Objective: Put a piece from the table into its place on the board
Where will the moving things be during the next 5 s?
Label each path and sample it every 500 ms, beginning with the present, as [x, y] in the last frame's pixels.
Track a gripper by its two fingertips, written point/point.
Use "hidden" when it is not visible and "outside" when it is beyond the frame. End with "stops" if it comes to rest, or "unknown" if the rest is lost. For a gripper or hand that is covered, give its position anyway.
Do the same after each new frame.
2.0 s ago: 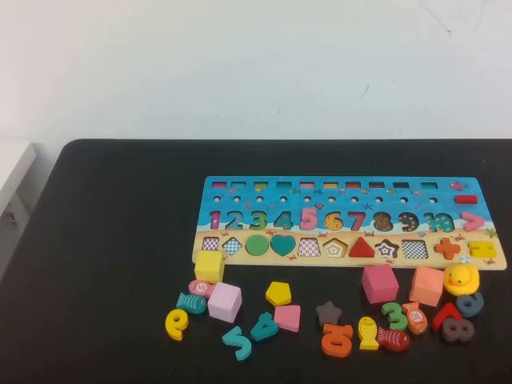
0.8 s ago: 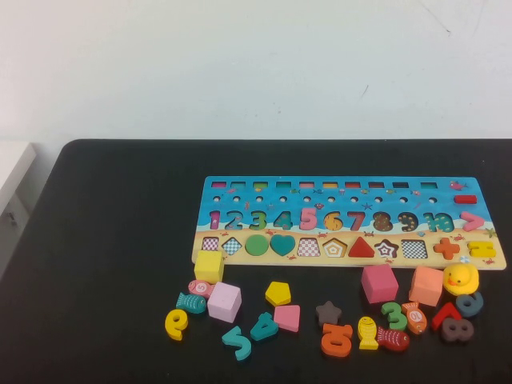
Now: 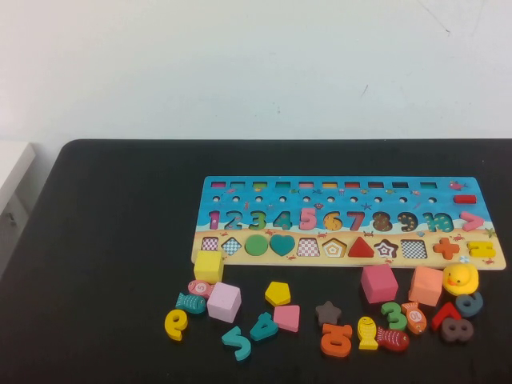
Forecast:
yellow pentagon piece: [278, 294] [278, 294] [278, 294] [274, 292] [270, 290] [266, 288] [262, 272] [274, 282] [285, 285] [289, 286] [294, 288]
robot's left gripper: outside outside [117, 176]/[117, 176] [257, 213]/[263, 214] [263, 223]/[291, 230] [251, 231]/[274, 235] [244, 221]/[264, 224] [257, 221]/[277, 224] [261, 225]/[297, 228] [263, 229]/[293, 233] [277, 229]/[284, 230]

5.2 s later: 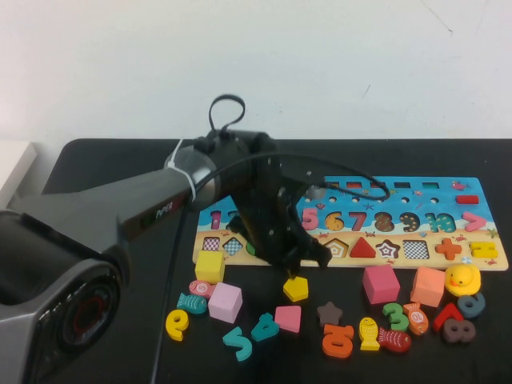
robot's left gripper: [283, 223]/[284, 223] [275, 215]/[304, 224] [272, 233]/[304, 245] [278, 237]/[299, 247] [286, 235]/[308, 246] [286, 221]/[312, 226] [279, 224]/[306, 225] [283, 225]/[311, 224] [279, 223]/[306, 222] [285, 231]/[313, 230] [283, 241]/[311, 240]

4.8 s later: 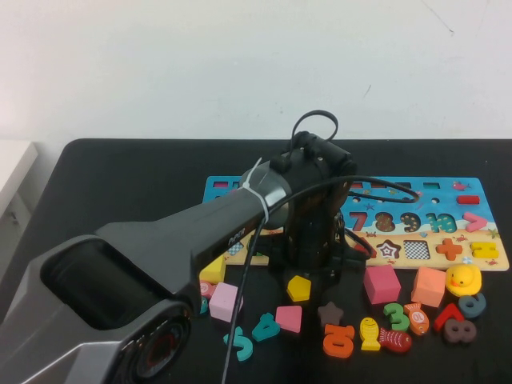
yellow pentagon piece: [298, 288] [298, 288] [297, 279] [295, 276] [294, 275] [294, 275] [297, 279] [300, 282] stops
robot's left gripper: [284, 238]/[312, 238] [283, 242]/[310, 242] [278, 244]/[305, 245] [279, 209]/[290, 210] [294, 223]/[294, 223] [293, 217]/[293, 217] [296, 227]/[296, 227] [311, 237]/[311, 237] [298, 214]/[301, 215] [268, 211]/[308, 218] [274, 229]/[306, 235]

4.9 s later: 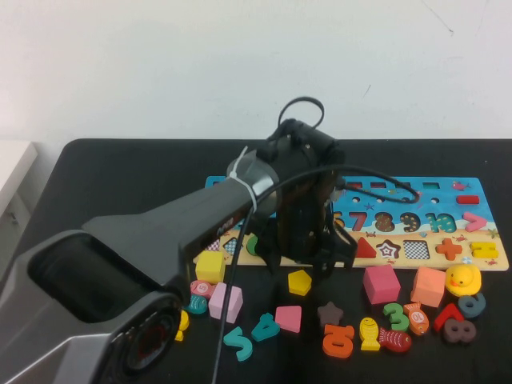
yellow pentagon piece: [300, 282] [300, 282] [313, 261] [327, 240] [340, 219] [341, 234] [326, 246] [329, 242] [332, 237] [334, 244] [334, 243]
robot's left gripper: [275, 221]/[308, 227] [276, 238]/[308, 244] [284, 240]/[305, 244] [305, 190]/[326, 192] [325, 170]/[347, 173] [326, 178]/[347, 183] [311, 207]/[331, 209] [311, 198]/[331, 198] [314, 191]/[334, 190] [316, 196]/[336, 198] [316, 195]/[336, 197]

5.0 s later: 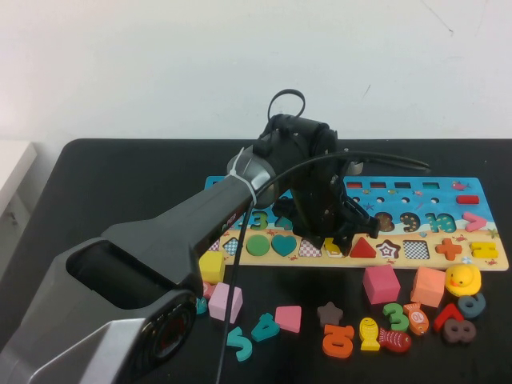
robot's left gripper: [316, 195]/[336, 197] [316, 196]/[336, 197] [316, 200]/[336, 201] [316, 202]/[336, 204] [323, 199]/[343, 201] [318, 200]/[345, 204] [321, 187]/[348, 191] [340, 177]/[341, 177] [346, 200]/[346, 200] [337, 203]/[337, 203] [340, 183]/[340, 183]

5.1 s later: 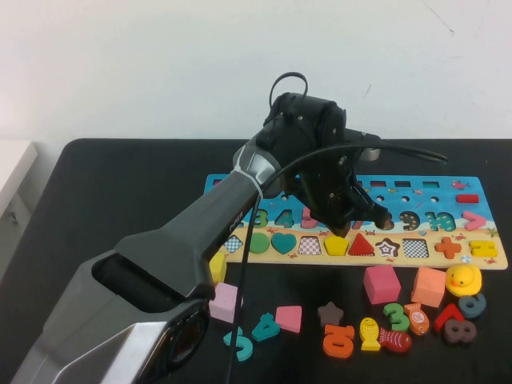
robot's left gripper: [335, 182]/[335, 182] [349, 168]/[349, 168] [352, 182]/[352, 182] [347, 185]/[347, 185] [317, 35]/[317, 35] outside outside outside outside [59, 309]/[59, 309] outside

